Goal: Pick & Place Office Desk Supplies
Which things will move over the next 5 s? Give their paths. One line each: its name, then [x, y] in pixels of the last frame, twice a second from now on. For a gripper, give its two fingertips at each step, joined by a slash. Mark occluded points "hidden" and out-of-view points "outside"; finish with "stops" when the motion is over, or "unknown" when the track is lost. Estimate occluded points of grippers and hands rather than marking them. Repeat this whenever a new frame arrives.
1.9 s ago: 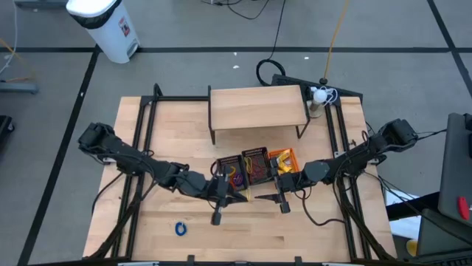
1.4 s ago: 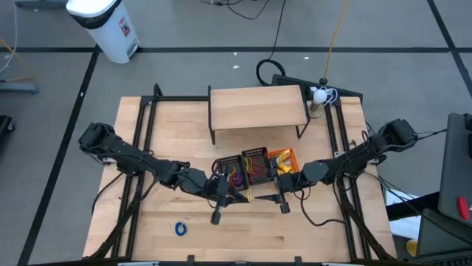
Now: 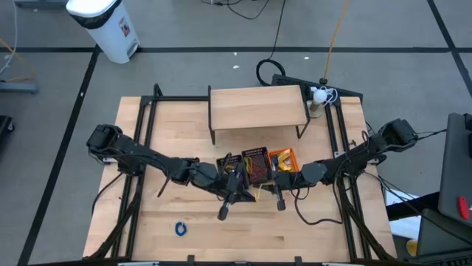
yellow rubber band: [257, 192] [254, 179] [256, 169] [261, 168] [263, 170] [262, 167] [262, 165] stops
robot's left gripper: [256, 201]/[256, 201] [256, 199]/[255, 203] [255, 196]/[252, 210] [250, 202]/[246, 217] [249, 201]/[245, 217] [249, 202]/[245, 217] [248, 203]/[245, 218] [199, 213]/[203, 226] [182, 224]/[187, 238] [171, 217]/[179, 229] [169, 220]/[178, 232]
robot's right gripper: [252, 185]/[252, 184] [250, 175]/[250, 175] [250, 166]/[250, 166] [261, 159]/[261, 159] [263, 158]/[263, 158] [264, 158]/[264, 158] [259, 164]/[261, 156] [260, 201]/[257, 188] stops

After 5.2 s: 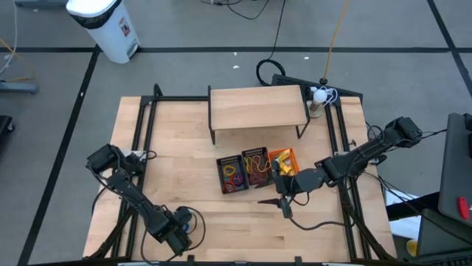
robot's left gripper: [169, 223]/[178, 234] [175, 222]/[182, 235] [170, 223]/[179, 235] [171, 218]/[179, 231] [180, 215]/[187, 228] [179, 214]/[187, 227] [177, 215]/[185, 227] [174, 213]/[182, 225] [174, 213]/[182, 224] [182, 219]/[185, 223] [190, 212]/[190, 212]

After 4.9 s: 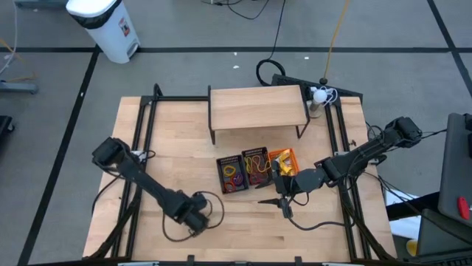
robot's left gripper: [187, 215]/[188, 216] [205, 186]/[205, 186] [227, 174]/[228, 174] [231, 169]/[233, 173] [227, 180]/[229, 189] [224, 184]/[227, 193] [227, 185]/[231, 195] [231, 192]/[231, 194] [230, 189]/[230, 189] [231, 188]/[231, 188] [229, 178]/[229, 178]
robot's right gripper: [258, 201]/[256, 189] [259, 201]/[256, 189] [260, 201]/[257, 188] [260, 200]/[258, 188] [276, 196]/[274, 184] [282, 193]/[280, 182] stops

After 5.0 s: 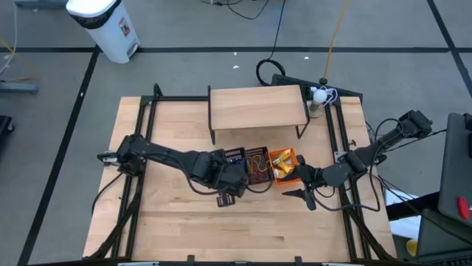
black basket of hair ties: [234, 167] [235, 155] [233, 137] [231, 119] [228, 107] [228, 107] [229, 109] stops
robot's left gripper: [229, 178]/[229, 178] [229, 169]/[229, 170] [229, 151]/[229, 151] [228, 129]/[228, 130] [223, 112]/[223, 112] [222, 116]/[222, 116] [225, 121]/[225, 122] [227, 125]/[227, 126] [228, 126]/[228, 127] [229, 125]/[230, 131] [234, 119]/[237, 131]

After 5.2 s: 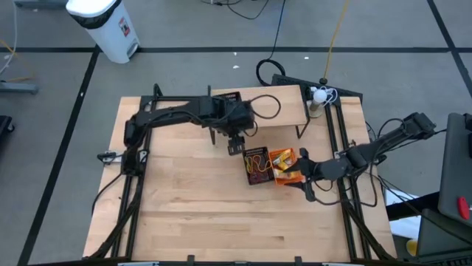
orange basket of supplies: [285, 166] [285, 166] [285, 166] [285, 166] [285, 167] [294, 166] [297, 159] [298, 151] [299, 143] [297, 130] [294, 116]
robot's left gripper: [240, 126]/[242, 139] [253, 169]/[254, 182] [254, 185]/[255, 200] [253, 191]/[253, 208] [252, 192]/[253, 208] [252, 192]/[253, 208] [248, 190]/[249, 206] stops
robot's right gripper: [283, 184]/[283, 173] [299, 183]/[299, 173] [296, 190]/[295, 179] [292, 187]/[292, 177] [290, 190]/[290, 182] [292, 183]/[292, 183] [293, 187]/[293, 187] [295, 176]/[295, 176] [298, 163]/[298, 163] [295, 151]/[295, 151] [294, 137]/[294, 137]

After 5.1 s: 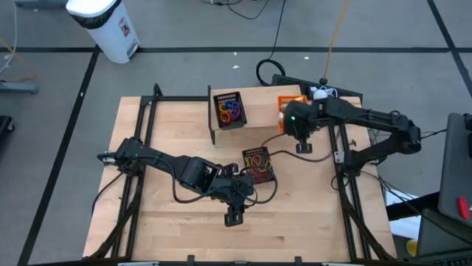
orange basket of supplies: [294, 114] [288, 106] stops
robot's left gripper: [247, 191]/[249, 207] [246, 193]/[249, 208] [246, 193]/[249, 209] [246, 194]/[248, 210] [246, 194]/[249, 210] [247, 194]/[249, 210] [245, 199]/[247, 214] [233, 197]/[236, 212] [232, 198]/[236, 213] [232, 201]/[236, 215] [230, 205]/[235, 219]
robot's right gripper: [293, 134]/[293, 134] [286, 125]/[286, 125] [287, 128]/[287, 126] [285, 133]/[285, 121] [288, 132]/[289, 118] [290, 127]/[291, 112] [284, 170]/[278, 154] [264, 147]/[264, 146] [261, 128]/[261, 128] [249, 122]/[249, 122] [248, 120]/[248, 120]

